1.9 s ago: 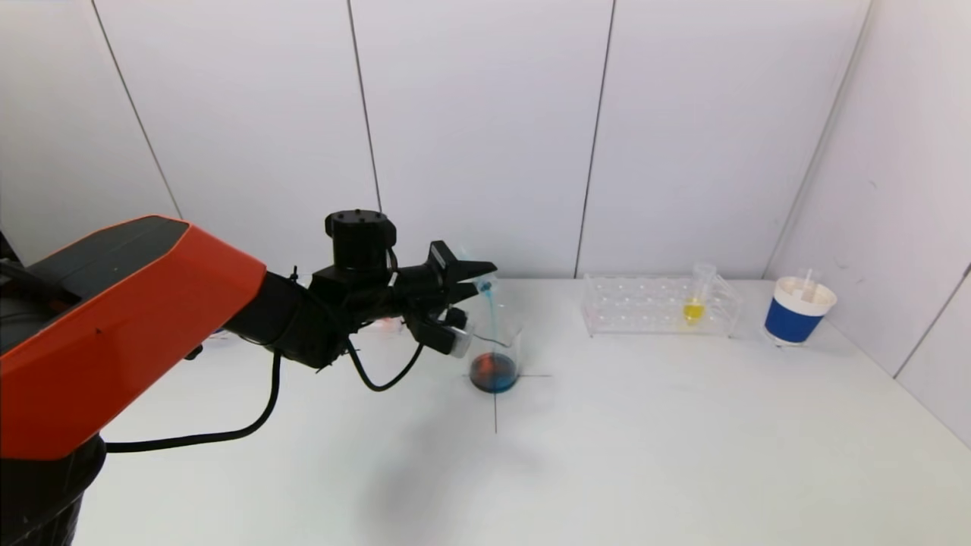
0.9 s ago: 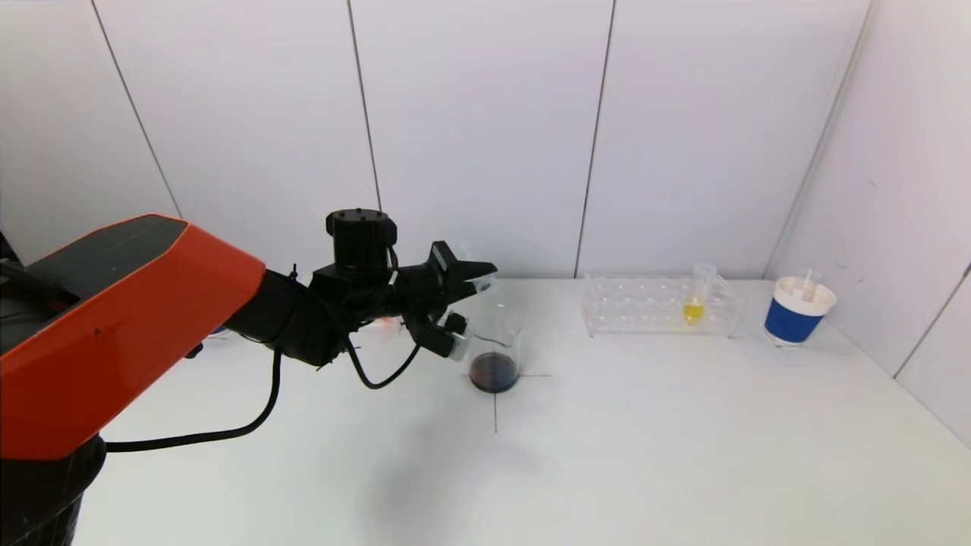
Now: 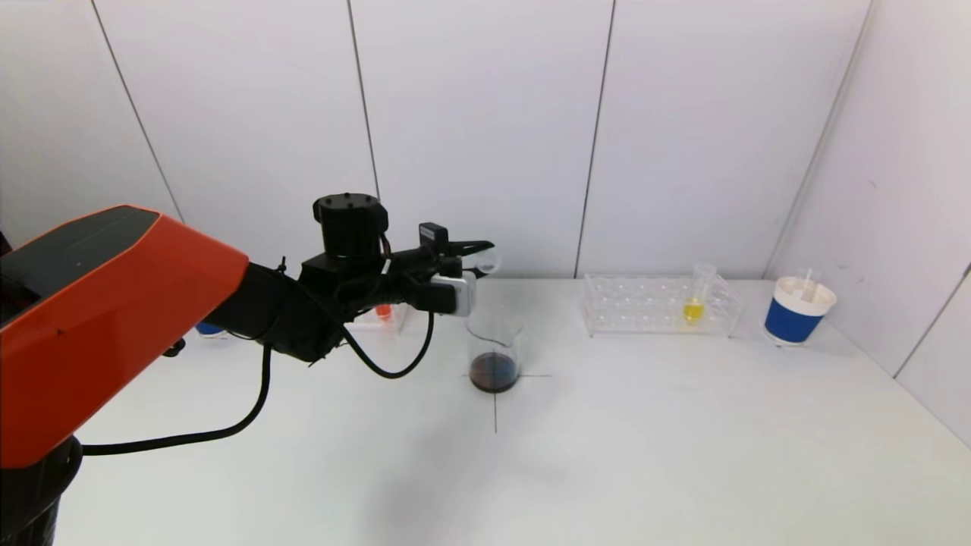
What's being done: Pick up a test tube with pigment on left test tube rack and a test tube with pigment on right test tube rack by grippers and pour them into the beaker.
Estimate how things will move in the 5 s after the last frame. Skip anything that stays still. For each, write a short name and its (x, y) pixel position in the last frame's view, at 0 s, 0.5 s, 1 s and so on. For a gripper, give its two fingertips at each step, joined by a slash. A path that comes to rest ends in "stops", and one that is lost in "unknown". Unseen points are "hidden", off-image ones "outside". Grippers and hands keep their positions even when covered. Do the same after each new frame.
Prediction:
clear test tube with blue pigment: (470, 259) (459, 239) (393, 217) (323, 194) (256, 177) (205, 195) (176, 218) (179, 246) (192, 274) (200, 292) (202, 294)
robot's left gripper: (490, 240)/(490, 256) (475, 216)/(482, 231) (433, 180)/(445, 190) (336, 134)/(351, 142) (241, 141)/(256, 145) (179, 155)/(196, 157) (159, 186)/(175, 186) (155, 214)/(171, 213) (168, 241)/(183, 240) (178, 260)/(193, 259) (178, 263)/(193, 261)

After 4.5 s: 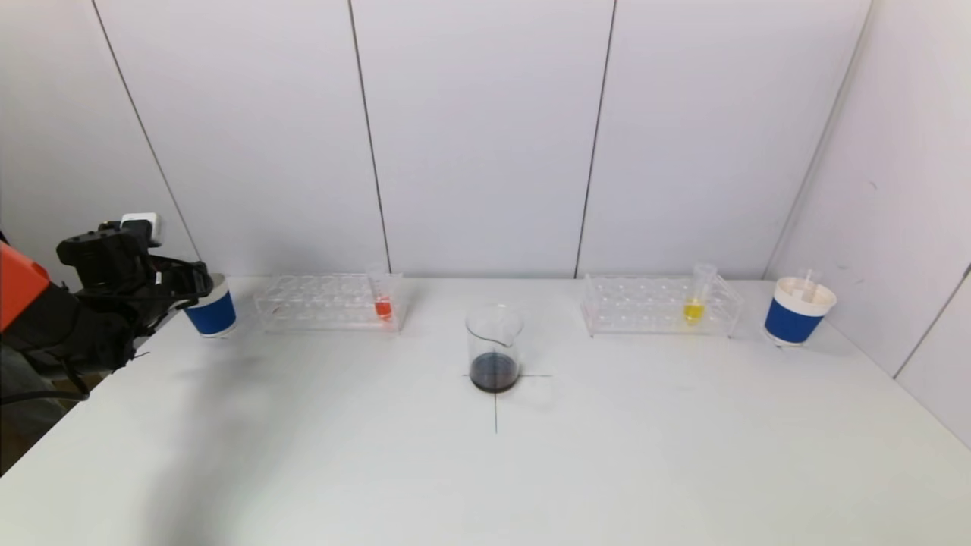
robot's left gripper: (178, 261)/(193, 259) (178, 263)/(193, 261) (171, 260)/(197, 257) (151, 262)/(214, 256) (144, 252)/(210, 245) (147, 214)/(222, 211) (121, 186)/(215, 189) (2, 280)/(125, 286) outside/(95, 476) outside/(80, 544) outside

